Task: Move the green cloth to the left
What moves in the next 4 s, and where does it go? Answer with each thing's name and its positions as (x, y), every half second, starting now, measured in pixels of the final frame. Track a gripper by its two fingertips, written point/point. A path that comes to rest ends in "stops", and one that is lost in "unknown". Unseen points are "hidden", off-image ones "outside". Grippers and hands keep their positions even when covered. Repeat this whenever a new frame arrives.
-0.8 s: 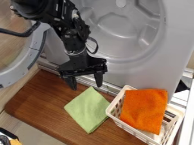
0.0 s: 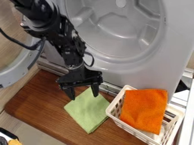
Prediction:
green cloth: (89, 109) (89, 109) (89, 109) (88, 108) (76, 104) (63, 99) stops
black robot gripper: (73, 100)/(96, 97) (75, 109)/(97, 107) (77, 112)/(98, 111) (77, 113)/(97, 111) (64, 108)/(84, 106) (51, 104)/(70, 101) (50, 102)/(70, 98) (49, 95)/(71, 91) (47, 88)/(71, 84)

